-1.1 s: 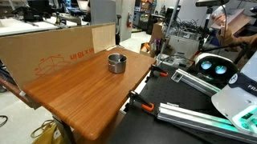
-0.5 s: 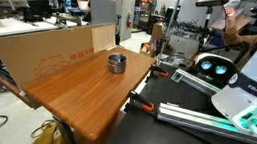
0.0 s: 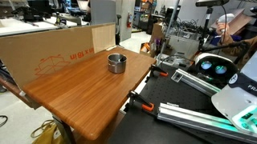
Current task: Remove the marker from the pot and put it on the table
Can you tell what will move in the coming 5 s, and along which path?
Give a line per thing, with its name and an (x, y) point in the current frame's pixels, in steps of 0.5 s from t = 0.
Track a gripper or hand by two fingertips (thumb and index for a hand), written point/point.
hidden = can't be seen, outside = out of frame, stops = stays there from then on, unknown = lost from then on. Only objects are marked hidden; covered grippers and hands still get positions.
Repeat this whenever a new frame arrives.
black and white marker: (120, 63) (120, 63) (120, 63) (120, 63) (120, 63) (120, 63) (120, 63) (120, 63) (121, 57) (129, 47) (137, 38)
human hand: (224, 24)/(217, 24) (218, 39)/(211, 39) (214, 46)/(208, 46) outside outside outside outside outside (215, 44)/(209, 44) (216, 41)/(210, 42) (215, 45)/(209, 46)
gripper: outside (157, 20)/(145, 21) (145, 35)/(131, 35) (136, 44)/(122, 45) (132, 51)/(118, 56) (131, 54)/(118, 60) (128, 57)/(121, 61) (126, 58)/(123, 60) (126, 53)/(123, 55) (132, 40)/(130, 41) (142, 33)/(140, 33)

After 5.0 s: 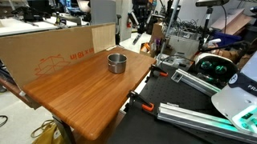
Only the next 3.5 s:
black and white marker: (137, 38) (135, 39) (127, 45) (126, 51) (128, 54) (129, 56) stops
gripper: (142, 33)/(140, 33) (140, 35)/(137, 36) (130, 42)/(127, 43) (128, 50)/(126, 51) (131, 55)/(128, 56) (134, 55)/(127, 58) (134, 50)/(122, 55) (136, 36)/(124, 40)

